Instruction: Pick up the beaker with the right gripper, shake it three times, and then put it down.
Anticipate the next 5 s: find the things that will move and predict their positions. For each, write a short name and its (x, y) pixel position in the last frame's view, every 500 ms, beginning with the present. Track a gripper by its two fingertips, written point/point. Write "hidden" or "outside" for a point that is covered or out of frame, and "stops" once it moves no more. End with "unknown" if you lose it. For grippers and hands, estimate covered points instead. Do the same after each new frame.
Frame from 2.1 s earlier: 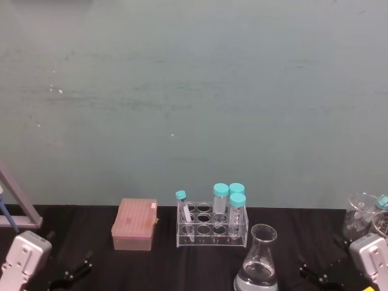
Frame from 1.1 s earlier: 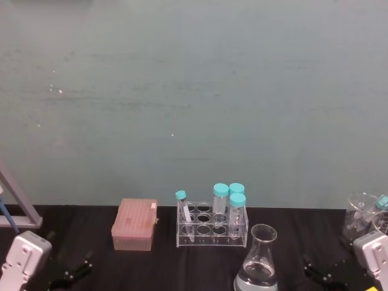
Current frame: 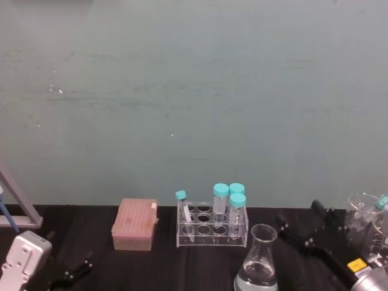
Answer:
clear conical flask: (258, 265) (258, 265) (258, 265) (258, 265) (258, 265) (258, 265) (258, 265) (257, 265) (260, 262) (254, 257) (246, 251)
robot's right gripper: (279, 218)/(313, 205) (260, 246)/(292, 229) (252, 252)/(283, 233) (243, 248)/(274, 230) (236, 248)/(267, 230) (236, 248)/(266, 229) (242, 243)/(260, 233) (244, 242)/(258, 234) (249, 237)/(263, 229) (246, 227)/(260, 219) (255, 212)/(264, 216)

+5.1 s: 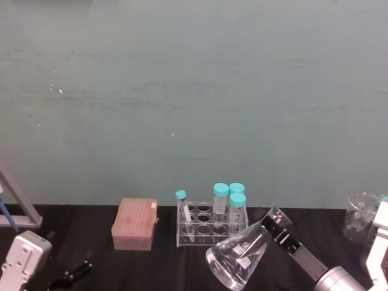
clear conical flask: (244, 250) (259, 244) (294, 223) (304, 218) (286, 239) (276, 253) (275, 255) (276, 255) (269, 256) (254, 256) (261, 254)
robot's right gripper: (257, 213)/(265, 218) (260, 214)/(271, 215) (268, 214)/(279, 198) (276, 214)/(285, 198) (262, 218)/(276, 206) (260, 227)/(274, 217) (260, 230)/(274, 220) (260, 230)/(274, 220) (259, 231)/(273, 221) (257, 219)/(266, 221) (257, 221)/(265, 225)

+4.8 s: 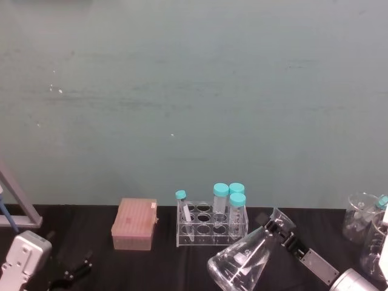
clear conical flask: (247, 255) (282, 253) (312, 233) (297, 244) (280, 253) (278, 253) (266, 251) (256, 249) (259, 245) (299, 244) (317, 235)
robot's right gripper: (259, 218)/(265, 223) (264, 226)/(278, 218) (286, 224)/(296, 208) (278, 217)/(293, 206) (269, 221)/(283, 213) (269, 222)/(283, 214) (269, 222)/(283, 213) (268, 207)/(276, 213) (269, 210)/(274, 220) (280, 215)/(295, 205) (294, 220)/(306, 204)

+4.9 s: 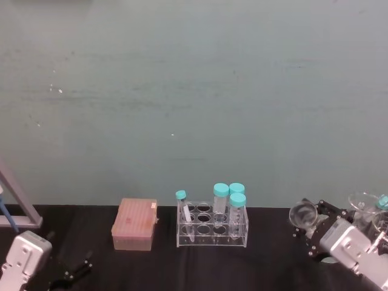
clear conical flask: (319, 234) (310, 240) (302, 246) (295, 250) (295, 250) (292, 254) (286, 257) (288, 256) (282, 257) (276, 257) (275, 257)
robot's right gripper: (293, 219)/(305, 204) (294, 211)/(309, 200) (287, 216)/(302, 209) (286, 217)/(301, 211) (286, 217)/(301, 211) (281, 222)/(296, 215) (277, 225)/(291, 219) (281, 228)/(295, 222) (276, 226)/(290, 220) (268, 230)/(281, 224) (268, 228)/(282, 222)

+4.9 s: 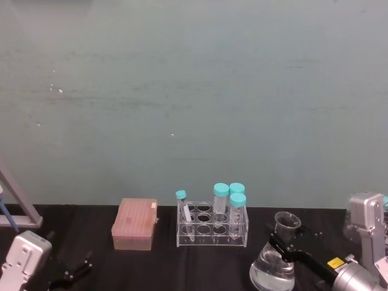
clear conical flask: (276, 256) (274, 257) (266, 259) (262, 260) (261, 260) (260, 261) (260, 261) stops
robot's right gripper: (268, 228)/(281, 222) (266, 229)/(280, 223) (258, 232)/(271, 226) (253, 234)/(266, 227) (252, 234)/(265, 228) (251, 235)/(264, 229) (251, 235)/(264, 229) (251, 235)/(264, 229) (247, 236)/(266, 227) (243, 240)/(272, 226) (246, 245)/(275, 231)

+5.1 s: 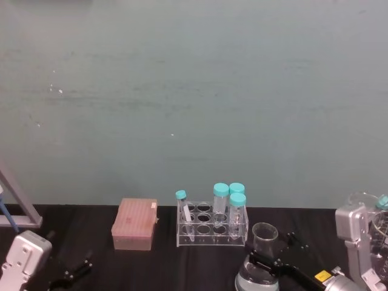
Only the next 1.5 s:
robot's right gripper: (247, 247)/(275, 233) (258, 216)/(289, 199) (330, 207)/(370, 204) (325, 233)/(363, 230)

